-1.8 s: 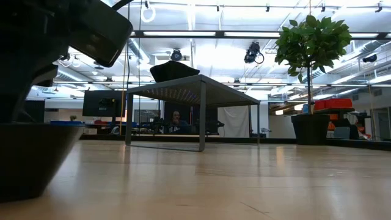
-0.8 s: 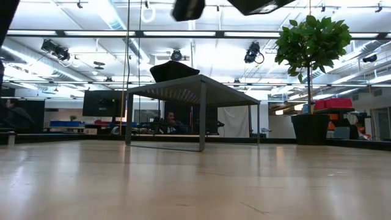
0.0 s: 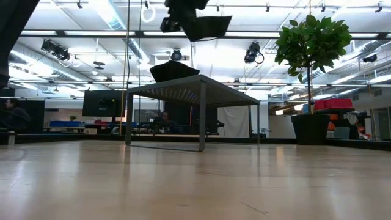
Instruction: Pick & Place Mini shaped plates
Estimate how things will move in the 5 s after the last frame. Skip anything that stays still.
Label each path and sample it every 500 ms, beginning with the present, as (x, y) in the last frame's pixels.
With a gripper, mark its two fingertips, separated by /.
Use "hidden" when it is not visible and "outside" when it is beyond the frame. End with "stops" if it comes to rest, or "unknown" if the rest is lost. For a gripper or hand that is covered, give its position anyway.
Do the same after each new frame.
black square mini bowl: (206, 28) (196, 48) (186, 52) (182, 57) (179, 68) (175, 71) stops
robot's left gripper: (195, 33)/(195, 33) (181, 51)/(181, 51) (174, 54)/(174, 54) (169, 60)/(169, 60) (167, 64)/(169, 62) (160, 67)/(167, 61) (133, 58)/(141, 51) (116, 34)/(118, 21) (37, 23)/(34, 5) outside outside

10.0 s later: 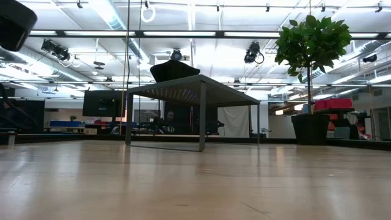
shallow dark mini plate: hidden hidden hidden hidden hidden (26, 32) (133, 6) (183, 2) (207, 7) (210, 23) (215, 42)
robot's left gripper: outside outside outside outside outside outside (123, 4)/(123, 4) outside (194, 12)/(194, 12) (200, 28)/(200, 28) (204, 42)/(204, 42)

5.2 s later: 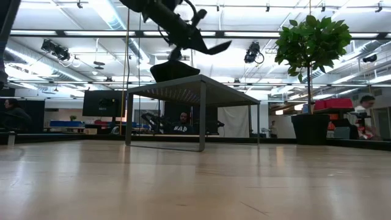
shallow dark mini plate: (218, 48) (224, 71) (221, 79) (222, 79) (224, 78) (224, 79) (222, 82) hidden hidden hidden hidden
robot's left gripper: (208, 51)/(208, 51) (213, 73)/(213, 73) (209, 81)/(209, 81) (210, 80)/(211, 80) (210, 81)/(210, 80) (214, 82)/(214, 82) (213, 83)/(215, 81) (213, 83)/(217, 78) (215, 77)/(219, 71) (212, 55)/(216, 48) (190, 20)/(191, 17)

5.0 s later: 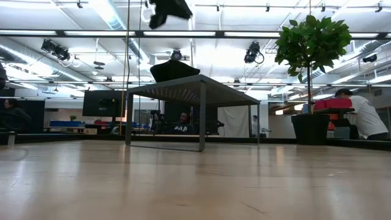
robot's left gripper: (190, 20)/(191, 17) outside (112, 16)/(112, 16) (105, 18)/(105, 18) (95, 34)/(95, 34) (90, 27)/(90, 27) (87, 23)/(87, 23) (89, 25)/(89, 25) (87, 30)/(87, 30) (80, 37)/(80, 37) (88, 45)/(88, 45)

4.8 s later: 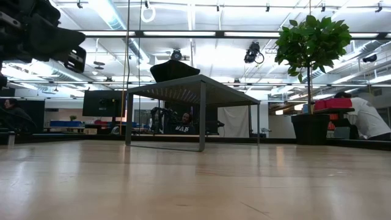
robot's left gripper: (82, 40)/(81, 40) (93, 51)/(93, 51) (92, 51)/(91, 50) (92, 43)/(91, 42) stops
robot's right gripper: outside outside outside outside outside outside outside outside (310, 3)/(309, 5) (308, 17)/(307, 18) (305, 37)/(304, 38)

